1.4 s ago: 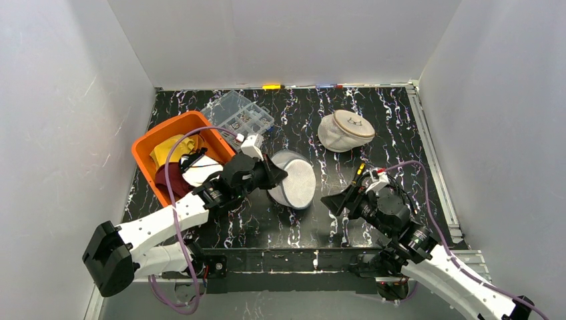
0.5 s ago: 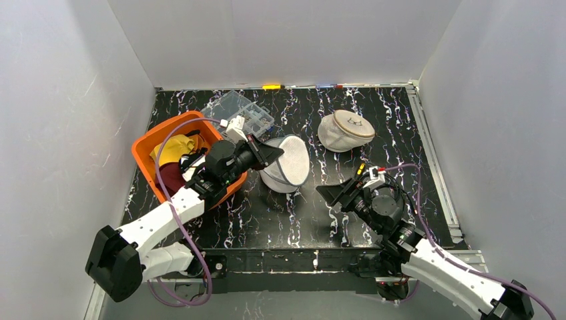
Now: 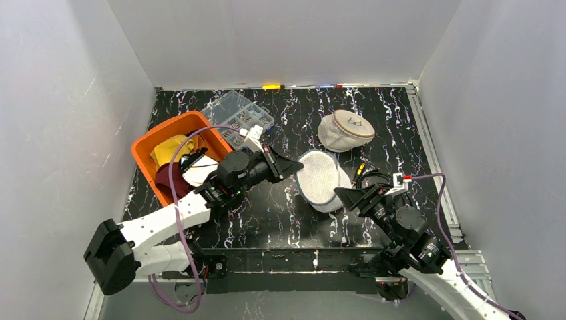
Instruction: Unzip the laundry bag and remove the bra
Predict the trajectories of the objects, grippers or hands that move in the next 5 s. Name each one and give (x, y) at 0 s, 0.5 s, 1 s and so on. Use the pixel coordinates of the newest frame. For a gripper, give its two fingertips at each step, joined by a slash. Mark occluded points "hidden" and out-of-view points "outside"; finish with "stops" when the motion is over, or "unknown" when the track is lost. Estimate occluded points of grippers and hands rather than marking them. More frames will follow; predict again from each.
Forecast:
white mesh laundry bag with blue-grey trim: (323, 180) (322, 178) (321, 176) (322, 175) (321, 179) (316, 193) (302, 209) (305, 209) (309, 207) (312, 205) (315, 205)
robot's left gripper: (301, 164)/(302, 164) (299, 159)/(300, 159) (301, 159)/(301, 159) (302, 159)/(303, 159) (300, 162)/(303, 162) (271, 167)/(286, 167) (259, 178)/(276, 183) (263, 204)/(280, 207) (273, 196)/(290, 203) (281, 190)/(296, 196) (290, 200)/(296, 203)
robot's right gripper: (336, 188)/(347, 191) (336, 192)/(349, 198) (331, 187)/(344, 194) (331, 185)/(336, 189) (334, 186)/(334, 186) (328, 196)/(328, 196) (316, 211)/(316, 211) (319, 212)/(319, 212) (323, 212)/(323, 212) (328, 209)/(328, 209) (332, 213)/(332, 213)

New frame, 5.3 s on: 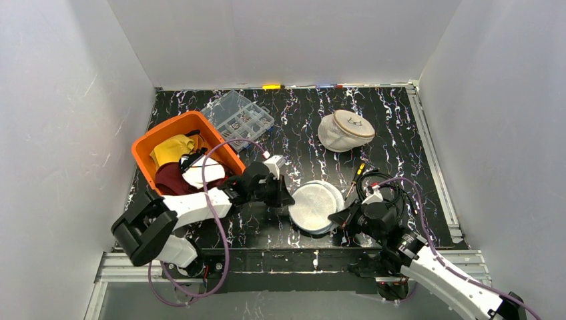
white mesh laundry bag with blue-grey trim: (316, 207) (296, 200) (299, 204) (302, 206) (302, 204) (303, 202) (304, 200) (305, 198) (304, 198) (303, 197) (299, 194)
robot's left gripper: (292, 201)/(293, 201) (279, 195)/(280, 196) (278, 200)/(279, 200) (281, 200)/(282, 201) (279, 200)/(280, 200) (279, 198)/(280, 198) (281, 196)/(283, 197) (273, 188)/(289, 192) (282, 192)/(296, 198) (282, 189)/(297, 194) (276, 192)/(293, 197)
robot's right gripper: (330, 217)/(330, 217) (320, 205)/(320, 205) (320, 208)/(320, 208) (322, 212)/(322, 212) (320, 198)/(333, 200) (310, 196)/(315, 196) (311, 197)/(317, 197) (312, 196)/(318, 197) (311, 196)/(318, 196) (311, 196)/(320, 196) (316, 195)/(332, 196)

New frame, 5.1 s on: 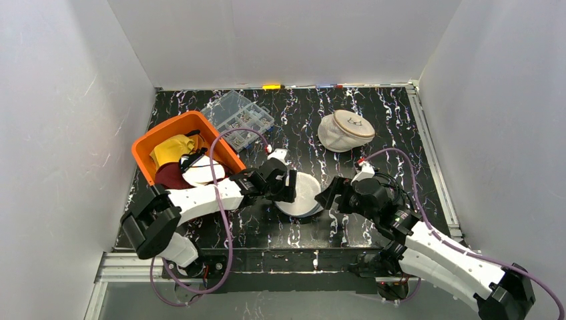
white mesh laundry bag with blue-grey trim: (299, 194) (300, 194) (301, 194) (303, 182) (336, 141) (380, 107) (397, 119) (395, 129) (394, 139) (395, 141) hidden
robot's left gripper: (275, 190)/(293, 196) (274, 190)/(292, 196) (272, 193)/(290, 199) (270, 189)/(289, 195) (254, 181)/(273, 186) (251, 182)/(271, 187) (255, 193)/(274, 196) (258, 194)/(276, 197) (258, 195)/(276, 199) (255, 196)/(275, 200) (253, 198)/(273, 201)
robot's right gripper: (316, 196)/(335, 199) (312, 204)/(330, 210) (310, 203)/(318, 208) (313, 197)/(313, 197) (336, 157)/(336, 157) (399, 115)/(399, 115) (398, 130)/(398, 130) (396, 147)/(398, 151) (398, 132)/(410, 152) (374, 123)/(386, 142) (357, 130)/(364, 143)

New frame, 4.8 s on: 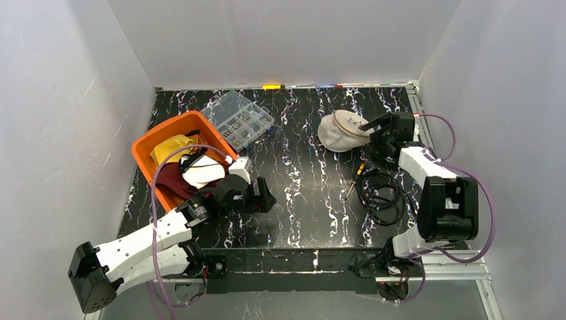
beige mesh laundry bag with bra logo: (345, 131) (323, 144) (302, 157) (301, 210) (302, 218) (306, 223) (311, 225) (309, 227) (309, 223) (302, 201) (282, 188)
robot's left gripper: (254, 198)/(274, 201) (250, 197)/(270, 200) (231, 182)/(253, 184) (252, 199)/(271, 209) (264, 202)/(282, 213) (296, 195)/(301, 219) (304, 192)/(306, 216) (309, 194)/(306, 219) (310, 211)/(310, 213) (302, 193)/(303, 194) (277, 174)/(279, 173)
robot's right gripper: (361, 127)/(370, 146) (354, 130)/(354, 130) (319, 137)/(319, 137) (320, 205)/(320, 205) (324, 216)/(324, 216) (322, 223)/(322, 223) (323, 222)/(323, 222) (324, 223)/(324, 223) (324, 223)/(324, 223) (323, 191)/(336, 184) (324, 189)/(335, 189)

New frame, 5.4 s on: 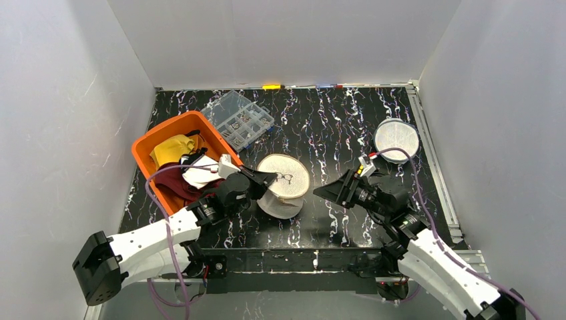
beige mesh laundry bag with bra logo: (283, 186) (286, 187) (286, 189) (290, 192) (291, 193) (281, 191) (270, 190) (273, 190) (278, 184) stops
robot's left gripper: (274, 175)/(275, 174) (277, 178)/(278, 178) (270, 190)/(278, 183) (264, 202)/(275, 193) (274, 193)/(275, 192) (269, 181)/(270, 180) (262, 178)/(264, 176) (268, 174)/(270, 173) stops
robot's right gripper: (314, 190)/(322, 194) (300, 197)/(304, 200) (299, 194)/(299, 194) (305, 196)/(305, 196) (305, 195)/(305, 195) (308, 182)/(322, 184) (302, 191)/(313, 187) (294, 197)/(299, 192) (287, 196)/(292, 191) (283, 193)/(288, 188) (283, 192)/(287, 188)

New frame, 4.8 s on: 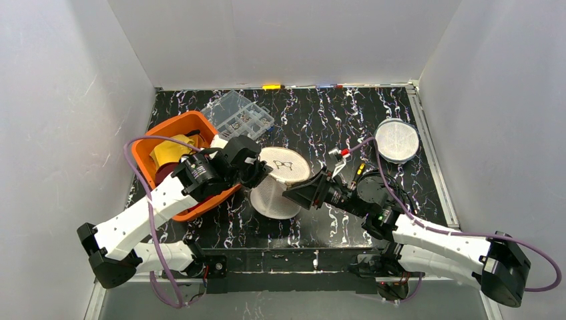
beige mesh laundry bag with bra logo: (279, 183) (278, 184) (278, 184) (278, 184) (277, 186) (288, 187) (302, 188) (316, 188) (316, 190) (314, 192) (309, 192)
robot's left gripper: (269, 171)/(270, 169) (268, 172)/(269, 171) (268, 172)/(269, 171) (268, 172)/(269, 171) (267, 174)/(269, 172) (286, 176)/(287, 176) (294, 180)/(311, 178) (288, 200)/(306, 196) (291, 197)/(301, 193) (298, 191)/(300, 191) (295, 185)/(296, 184)
robot's right gripper: (283, 191)/(287, 187) (283, 192)/(286, 188) (283, 190)/(285, 188) (284, 189)/(284, 189) (291, 191)/(291, 191) (305, 201)/(305, 201) (315, 214)/(315, 214) (309, 211)/(309, 211) (305, 209)/(305, 209) (306, 210)/(306, 210) (321, 206)/(321, 206)

